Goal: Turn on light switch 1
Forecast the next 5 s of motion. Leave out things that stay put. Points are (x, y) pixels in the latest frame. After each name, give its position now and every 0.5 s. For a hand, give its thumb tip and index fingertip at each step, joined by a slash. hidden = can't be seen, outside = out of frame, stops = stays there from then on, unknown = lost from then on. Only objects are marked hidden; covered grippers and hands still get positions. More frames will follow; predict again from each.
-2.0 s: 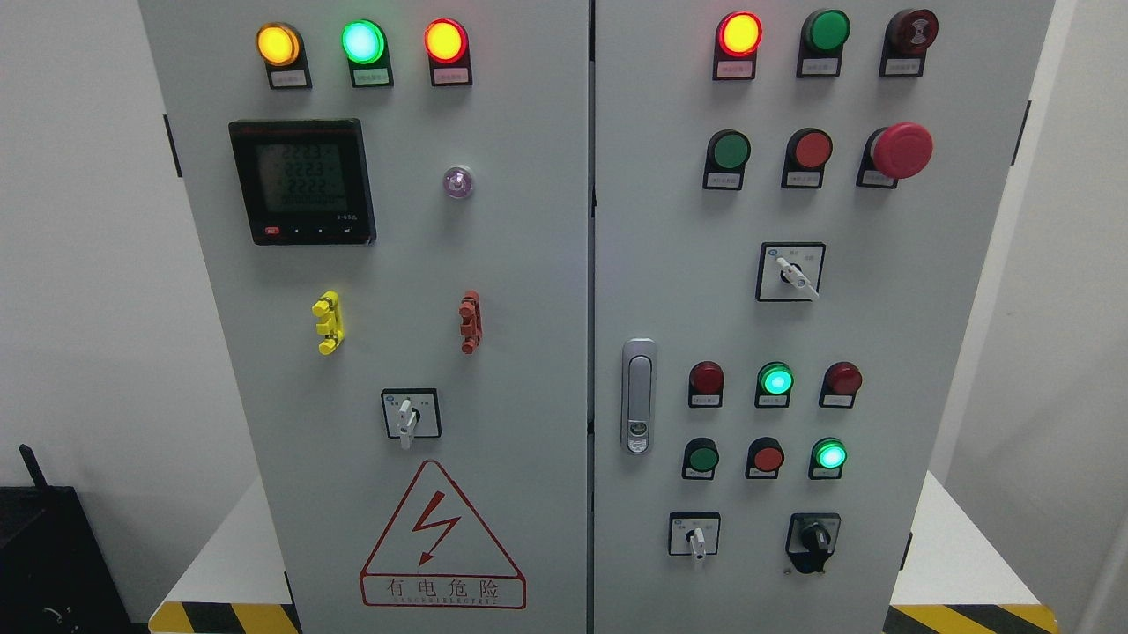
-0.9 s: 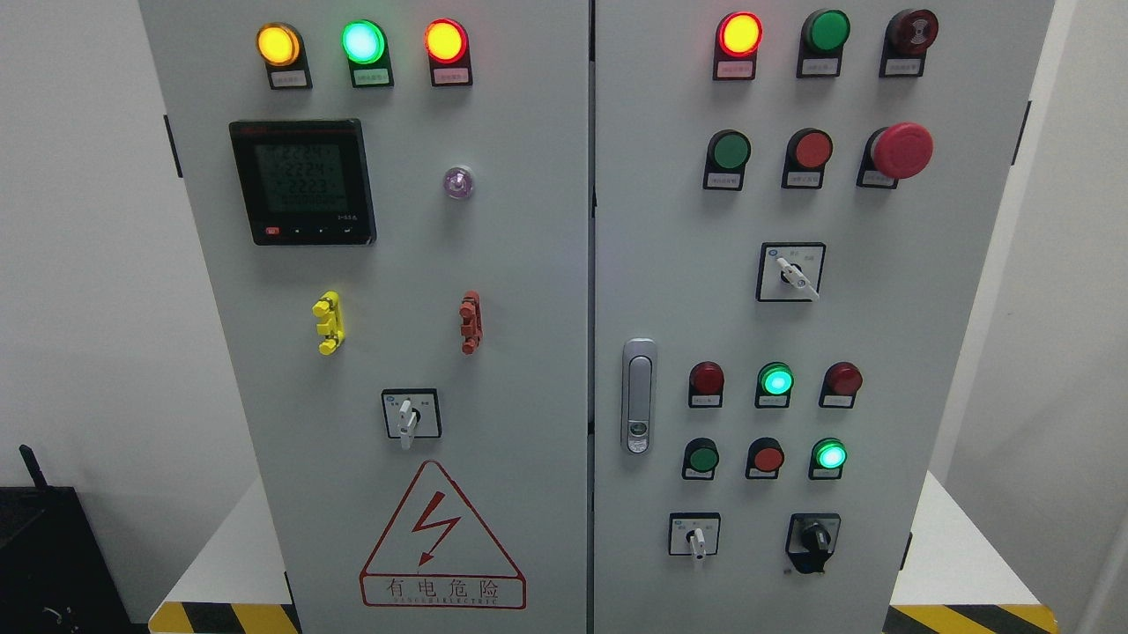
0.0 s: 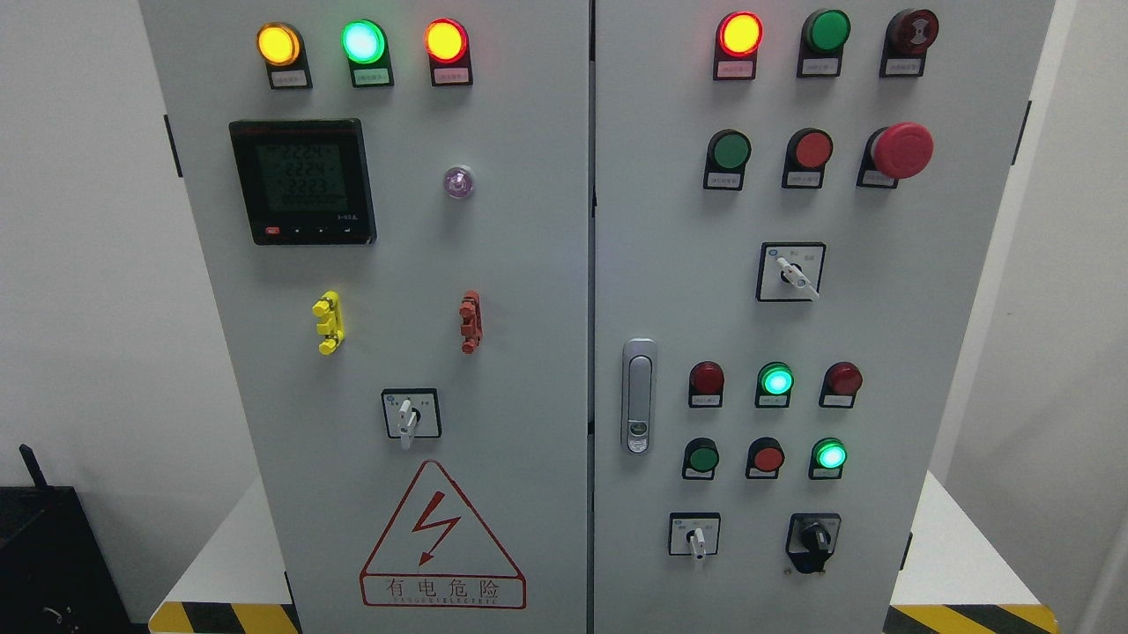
grey five-fingered robot hand: outside outside (315, 580)/(304, 576) (382, 511)/(353, 519) (416, 494)/(383, 502) (416, 487)/(383, 495) (413, 477)/(380, 484) (412, 464)/(380, 470) (413, 453)/(382, 459) (414, 444)/(383, 451) (413, 435)/(385, 443)

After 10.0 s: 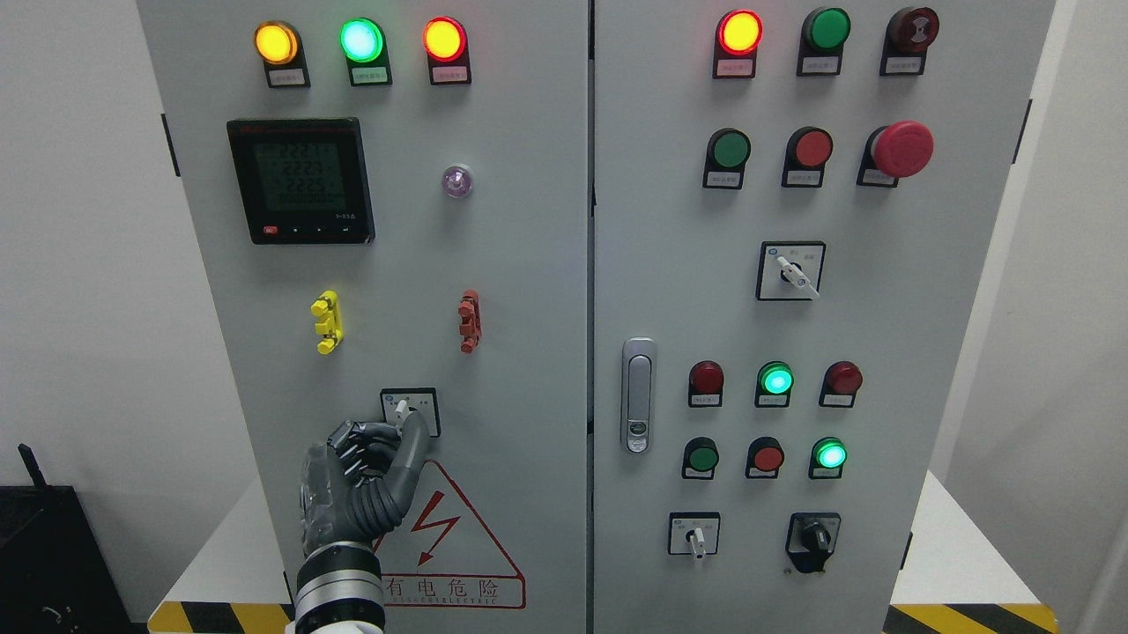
grey five-fingered robot hand: (416, 414)/(400, 433) (416, 414)/(400, 433) (415, 413)/(400, 433) (413, 412)/(399, 433) (410, 411)/(396, 433) (407, 410)/(393, 435) (423, 405)/(402, 438) (423, 419)/(402, 449) (420, 476)/(400, 492) outside outside

